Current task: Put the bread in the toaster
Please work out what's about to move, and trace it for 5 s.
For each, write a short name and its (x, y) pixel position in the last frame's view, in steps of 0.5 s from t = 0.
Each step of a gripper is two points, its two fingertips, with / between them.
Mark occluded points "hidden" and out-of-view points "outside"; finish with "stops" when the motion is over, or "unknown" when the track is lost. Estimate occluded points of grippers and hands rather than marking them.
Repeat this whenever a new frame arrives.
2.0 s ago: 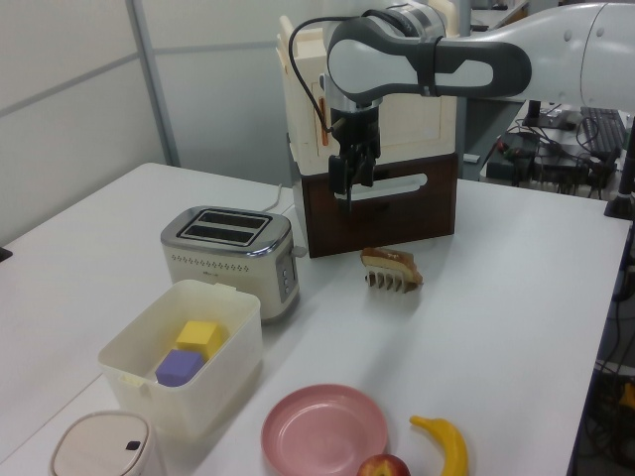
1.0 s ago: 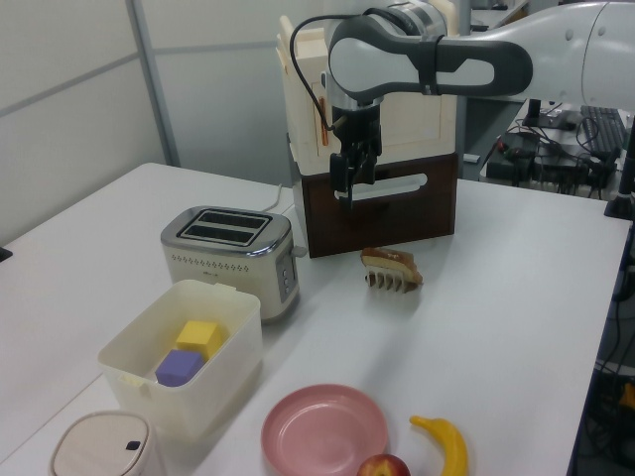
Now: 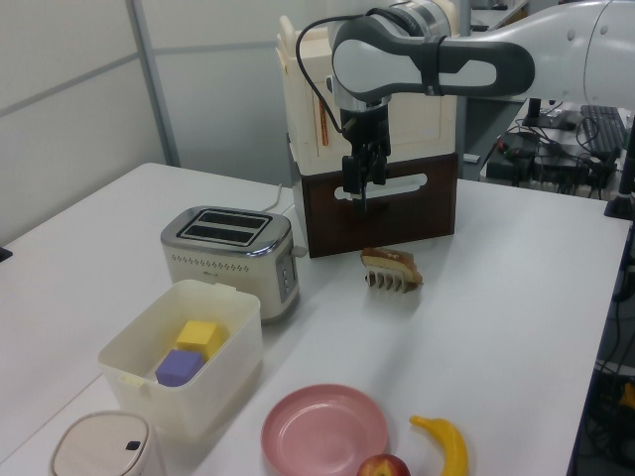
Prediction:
gripper: (379, 184)/(360, 208) (381, 182)/(363, 206) (403, 179)/(382, 201) (404, 201)/(385, 224) (399, 216)/(381, 240) (395, 233)/(378, 259) (392, 244)/(380, 263) (394, 244)/(382, 264) (393, 249)/(386, 264) stops

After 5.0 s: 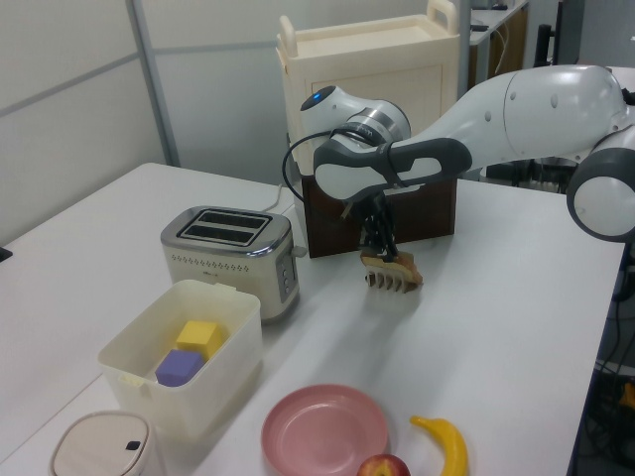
slice of bread: (391, 269) (392, 267) (386, 251) (369, 218) (327, 196) (285, 169) (254, 158) (248, 186) (244, 192) stops
gripper: (393, 253)/(389, 260) (391, 251)/(389, 256) (388, 234)/(385, 240) (372, 204)/(370, 207) (328, 181)/(327, 182) (289, 157)/(288, 158) (259, 150)/(257, 150) (254, 181)/(253, 182) (245, 190)/(244, 191) (242, 192)/(241, 193) (254, 189)/(253, 189)

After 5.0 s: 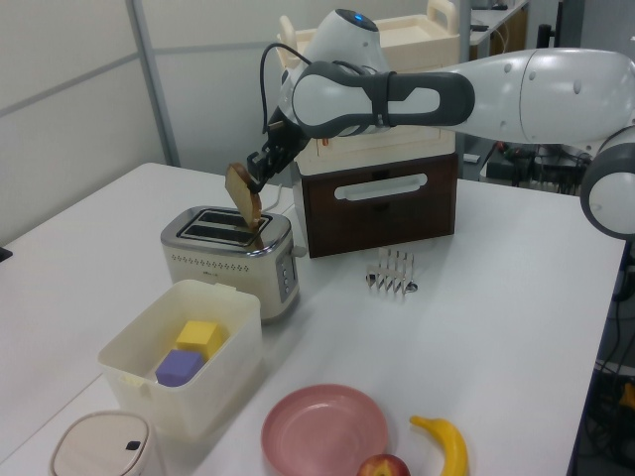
slice of bread: (244, 195) (248, 195) (251, 199) (252, 199) (256, 199) (262, 202) stops
gripper: (255, 189)/(253, 189) (271, 189)/(269, 190) (283, 200)/(282, 201) (288, 201)/(283, 204) (292, 196)/(279, 204) (293, 196)/(279, 204) (305, 195)/(292, 203) (327, 195)/(312, 201) (322, 185)/(302, 184) (314, 187)/(292, 183) (310, 188)/(288, 185)

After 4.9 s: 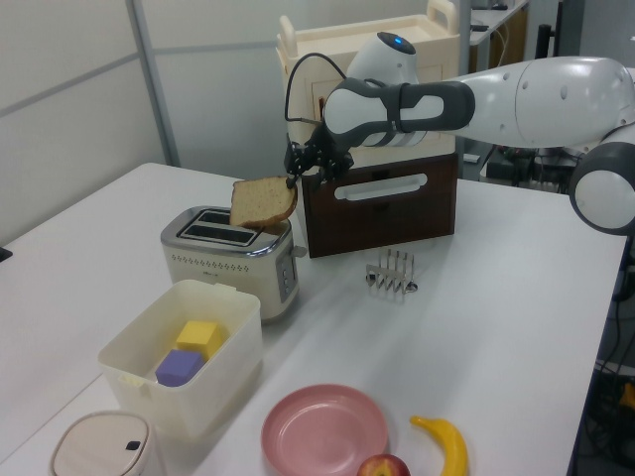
slice of bread: (263, 201) (261, 201) (251, 198) (247, 198) (248, 199) (253, 199) (255, 200) (255, 200) (251, 198) (250, 199) (266, 211)
gripper: (311, 188)/(289, 185) (299, 190)/(282, 187) (272, 181)/(268, 180) (259, 178)/(256, 177) (268, 186)/(264, 186) (269, 186)/(266, 186) (278, 186)/(257, 187) (275, 180)/(256, 181) (263, 173)/(260, 173) (259, 174)/(253, 174) (277, 169)/(240, 169)

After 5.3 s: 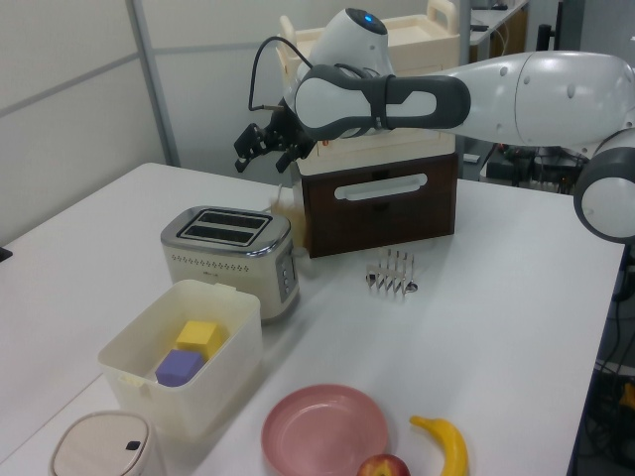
slice of bread: (286, 225) (316, 273) (334, 317) (345, 337) stops
gripper: (278, 169)/(240, 169) (285, 183)/(249, 185) (315, 198)/(284, 209) (338, 225)/(313, 242) (352, 249)/(333, 269) (360, 269)/(344, 292) (366, 286)/(352, 309) (365, 297)/(352, 321) (366, 307)/(353, 329) (361, 313)/(353, 331) (360, 315)/(358, 318)

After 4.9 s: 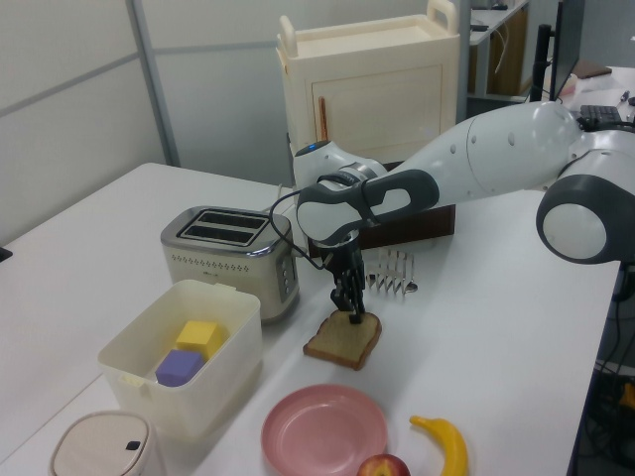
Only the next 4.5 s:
slice of bread: (343, 339) (341, 340) (332, 323) (322, 293) (315, 264) (310, 227) (299, 188) (284, 156) (279, 141) (271, 155)
gripper: (360, 315)/(356, 323) (359, 315)/(358, 316) (346, 288)/(346, 289) (337, 262)/(337, 263) (330, 228)/(330, 229) (331, 190)/(331, 191) (320, 155)/(320, 156) (311, 127)/(310, 129) (306, 111)/(305, 112) (297, 127)/(296, 128)

